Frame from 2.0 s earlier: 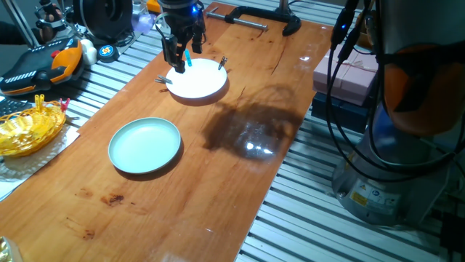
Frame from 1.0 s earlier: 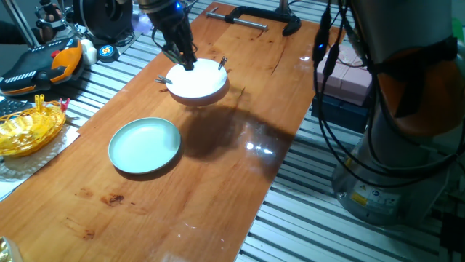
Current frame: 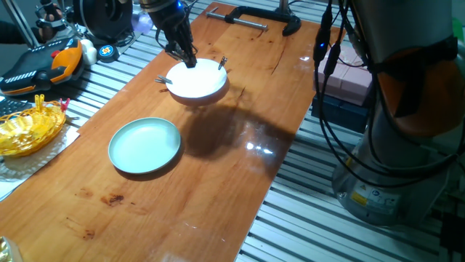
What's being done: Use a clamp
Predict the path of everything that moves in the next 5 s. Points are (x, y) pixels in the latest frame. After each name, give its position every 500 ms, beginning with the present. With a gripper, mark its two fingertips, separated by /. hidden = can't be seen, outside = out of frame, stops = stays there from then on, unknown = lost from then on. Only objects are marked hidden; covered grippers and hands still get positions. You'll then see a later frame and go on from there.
gripper: (192, 65)/(192, 65) (192, 65)/(192, 65) (191, 65)/(191, 65) (192, 65)/(192, 65) (192, 63)/(192, 63) (197, 55)/(197, 55) (204, 44)/(204, 44) (208, 35)/(208, 35) (215, 27)/(215, 27) (214, 27)/(214, 27) (215, 28)/(219, 26)

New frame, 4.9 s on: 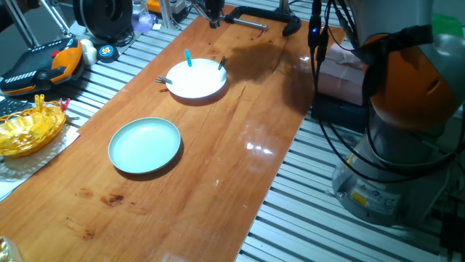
gripper: (215, 27)/(216, 27) (218, 34)/(228, 28) (224, 44)/(235, 38) (224, 52)/(235, 46) (220, 54)/(230, 49) (219, 57)/(230, 53) (220, 63)/(230, 59) (220, 64)/(229, 61) stops

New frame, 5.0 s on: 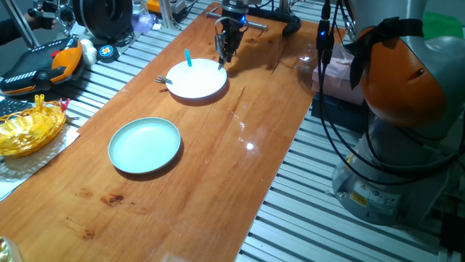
metal clip: (222, 63) (222, 63) (221, 63) (218, 58) (215, 54) (212, 53) (207, 56) (206, 56) (206, 56) (206, 57) (195, 64)
gripper: (222, 64)/(226, 62) (222, 63)/(225, 62) (223, 62)/(224, 62) (223, 56)/(224, 56) (220, 52)/(221, 52) (213, 51)/(214, 51) (208, 55)/(209, 54) (208, 55)/(209, 54) (208, 55)/(209, 54) (209, 55)/(210, 54) (197, 64)/(198, 63)

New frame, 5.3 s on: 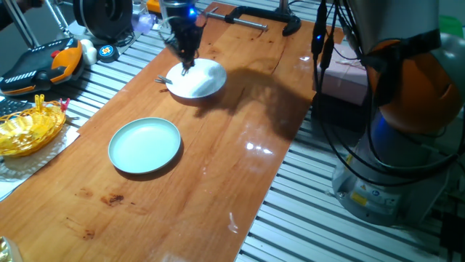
metal clip: (186, 69) (174, 80) (166, 94) (164, 104) (166, 113) (167, 117) stops
gripper: (187, 67)/(188, 67) (176, 77)/(177, 77) (167, 94)/(168, 93) (166, 105)/(168, 104) (167, 113)/(169, 112) (168, 115)/(170, 114) (169, 116)/(170, 115) (170, 118)/(171, 117) (170, 118)/(171, 117) (167, 120)/(173, 116) (166, 117)/(173, 113)

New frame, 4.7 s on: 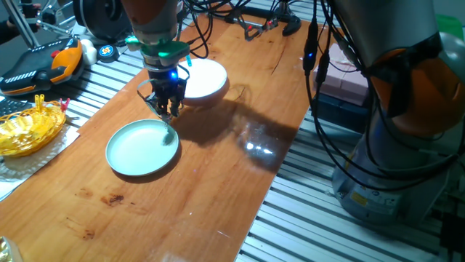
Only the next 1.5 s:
gripper: (167, 120)/(173, 115) (165, 113)/(172, 108) (170, 97)/(172, 96) (185, 81)/(185, 81)

